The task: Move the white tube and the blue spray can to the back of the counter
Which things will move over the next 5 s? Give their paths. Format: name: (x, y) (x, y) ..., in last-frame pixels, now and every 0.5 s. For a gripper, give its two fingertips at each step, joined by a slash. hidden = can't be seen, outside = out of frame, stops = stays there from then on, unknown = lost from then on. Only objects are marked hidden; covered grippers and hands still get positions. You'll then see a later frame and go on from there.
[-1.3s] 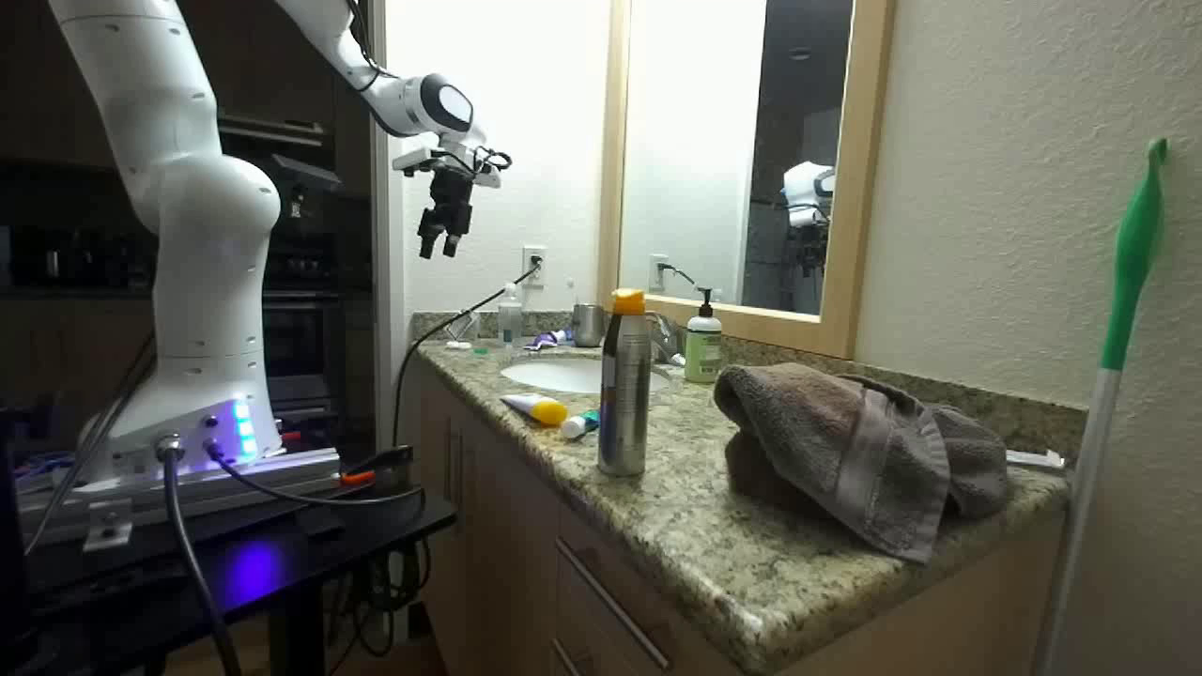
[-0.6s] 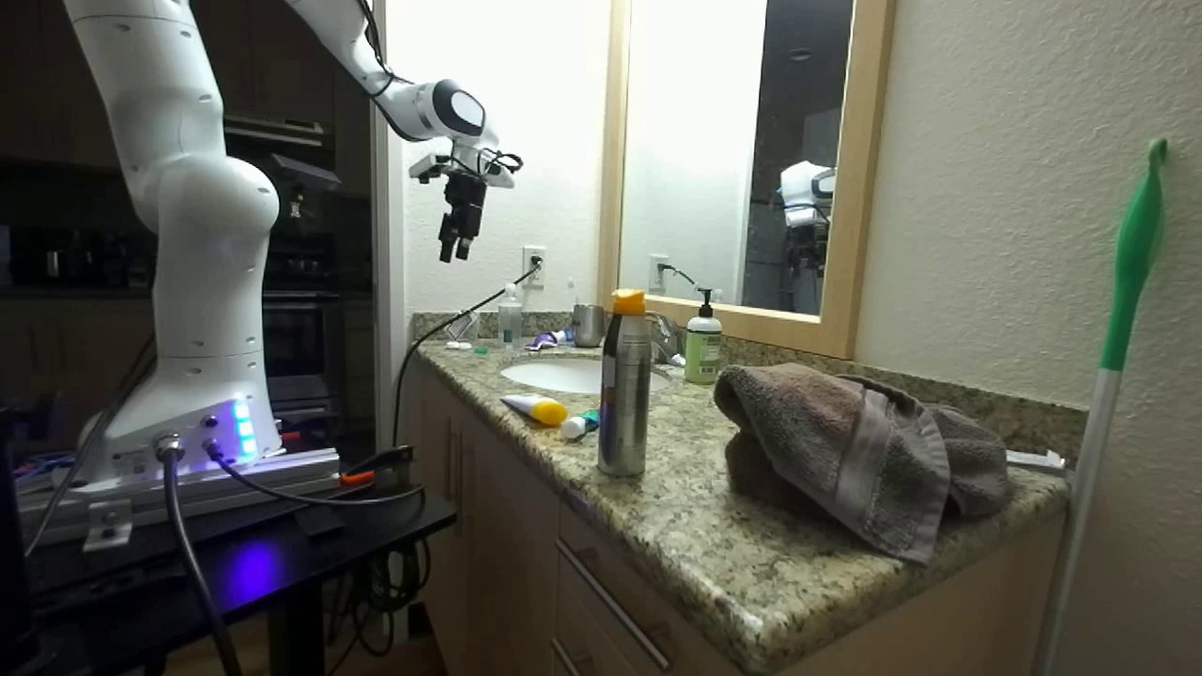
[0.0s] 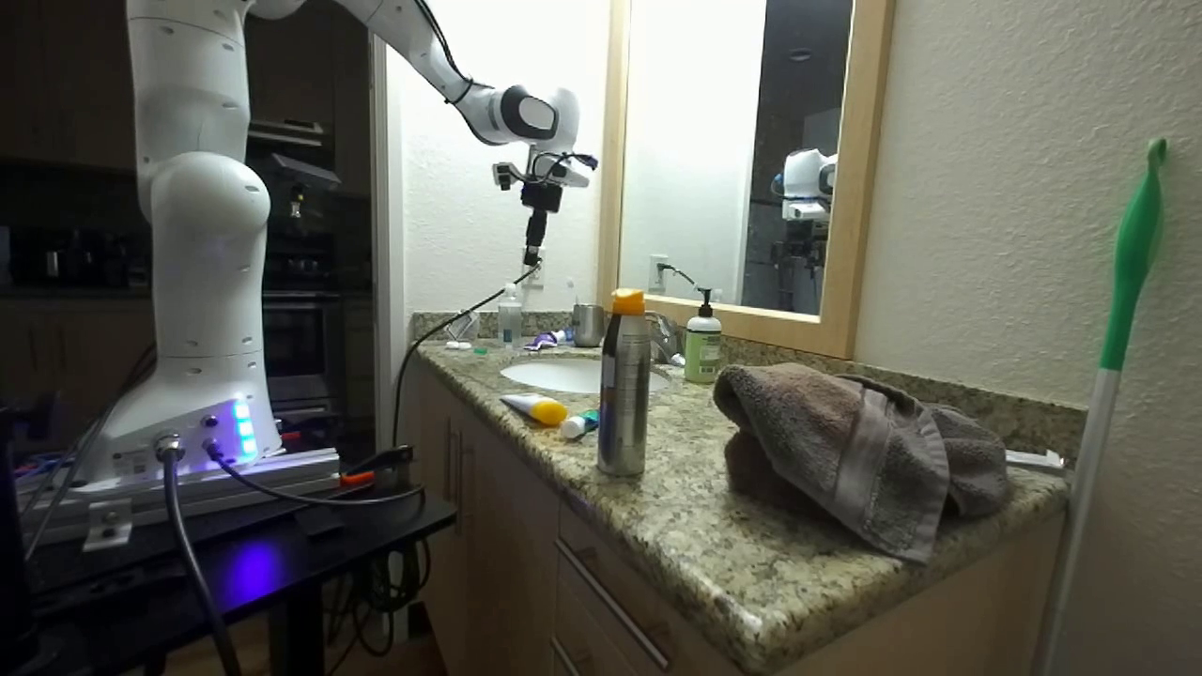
gripper: (531, 266)/(529, 265) (549, 267)/(552, 266) (601, 262)/(612, 256) (609, 260)/(624, 257) (609, 263)/(637, 268) (561, 267)/(594, 276) (558, 282)/(594, 290) (531, 328)/(581, 337) (518, 345)/(569, 353) (495, 371)/(545, 379) (480, 394)/(530, 400)

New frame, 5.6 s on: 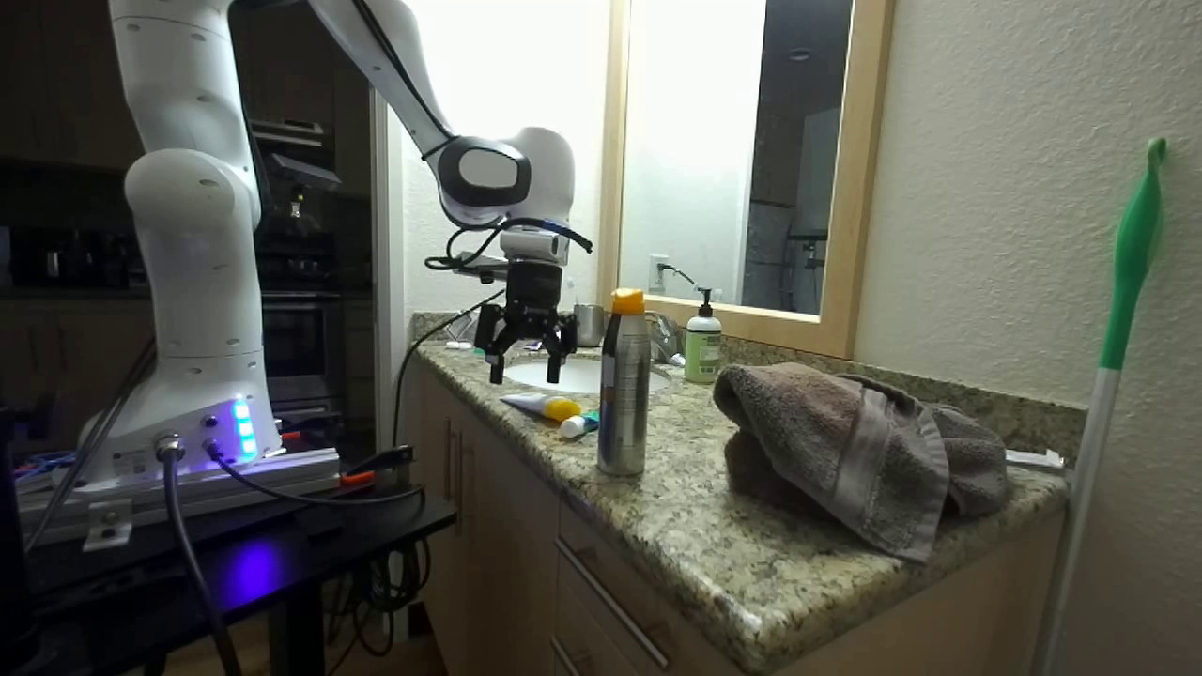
white tube with yellow cap: (545, 406) (545, 406) (545, 406) (557, 402) (592, 340) (636, 313) (684, 312) (726, 314) (740, 325) hidden hidden
gripper: (501, 384)/(551, 383) (522, 397)/(572, 391) (533, 414)/(575, 408) (552, 411)/(574, 408) (585, 357)/(595, 357) (605, 320)/(613, 320) (661, 312)/(670, 311) (733, 324)/(742, 323) (742, 335)/(751, 334) (746, 372)/(756, 372) (757, 391)/(780, 391)

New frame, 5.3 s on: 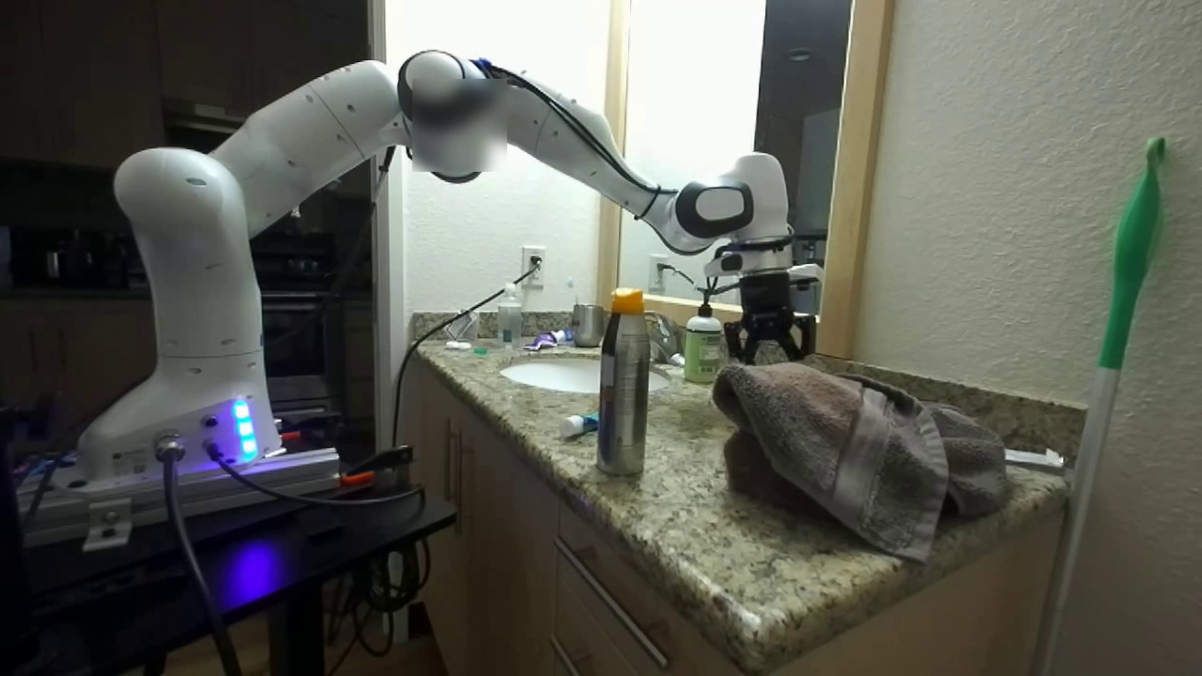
gripper: (754, 385)/(793, 384) (713, 323)/(772, 324) (664, 298)/(727, 305) (668, 293)/(737, 300) (628, 281)/(708, 293) (583, 246)/(663, 261) (595, 272)/(674, 286) (588, 321)/(665, 342) (588, 318)/(665, 339) (606, 326)/(647, 336) (626, 329)/(632, 330)

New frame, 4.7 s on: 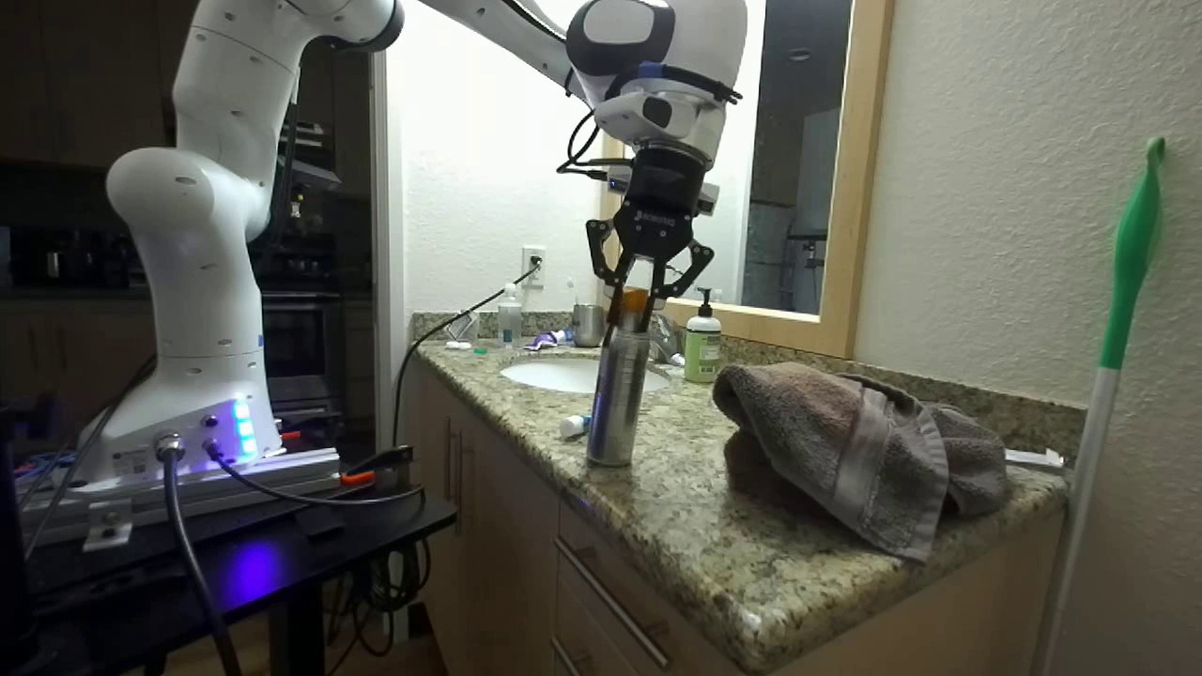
silver-blue spray can with orange cap: (620, 381) (613, 380) (606, 378) (601, 377) (600, 376) (599, 376) (594, 376) (578, 374) (595, 362) (648, 267) (653, 267)
teal toothpaste tube with white cap: (584, 422) (584, 422) (584, 422) (584, 422) (584, 422) (584, 422) (584, 422) (589, 421) (599, 417) stops
gripper: (612, 324)/(644, 332) (625, 328)/(635, 331) (608, 314)/(661, 327) (564, 286)/(639, 315) (549, 281)/(620, 315) (558, 291)/(627, 321) (562, 297)/(622, 323) (579, 305)/(612, 318) (601, 296)/(629, 306) (642, 206)/(668, 209) (643, 204)/(668, 209)

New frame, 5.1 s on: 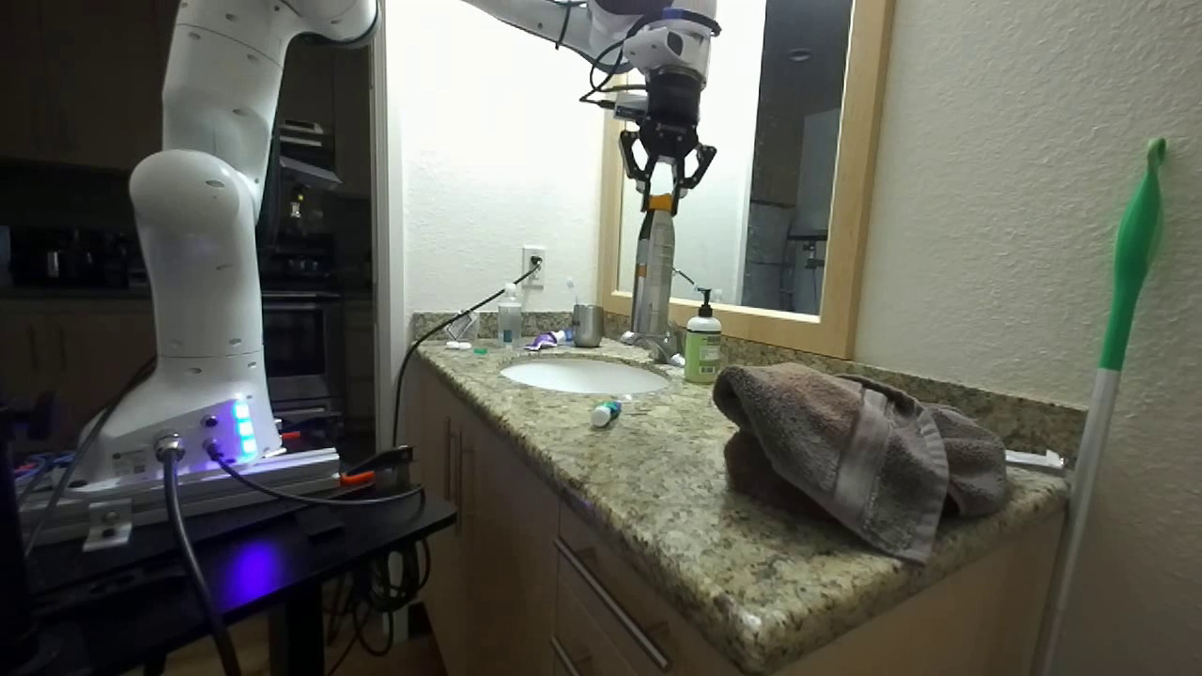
silver-blue spray can with orange cap: (654, 269) (682, 291) (710, 314) (730, 330) (736, 334) (741, 338) (746, 341) stops
gripper: (647, 210)/(672, 214) (710, 254)/(732, 253) (734, 275)/(755, 273) (710, 288)/(731, 288) (719, 280)/(739, 279) (733, 300)/(753, 299) (735, 300)/(754, 302) (743, 290)/(772, 290) (726, 240)/(776, 239) (717, 216)/(778, 219) (723, 208)/(786, 213)

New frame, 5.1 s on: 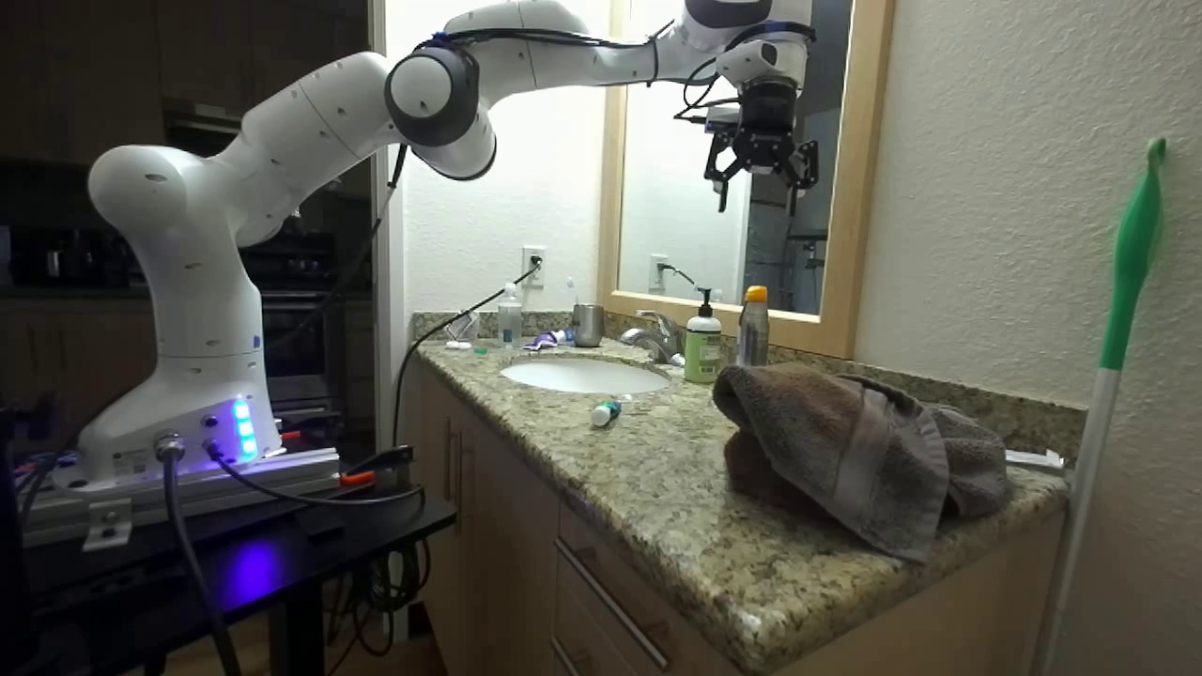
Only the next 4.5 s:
gripper: (726, 212)/(788, 217) (758, 229)/(822, 233) (757, 232)/(819, 236) (765, 227)/(821, 237) (765, 226)/(820, 237) (765, 226)/(820, 237) (785, 260)/(839, 268) (820, 378)/(875, 383) (814, 346)/(855, 352) (855, 324)/(869, 329)

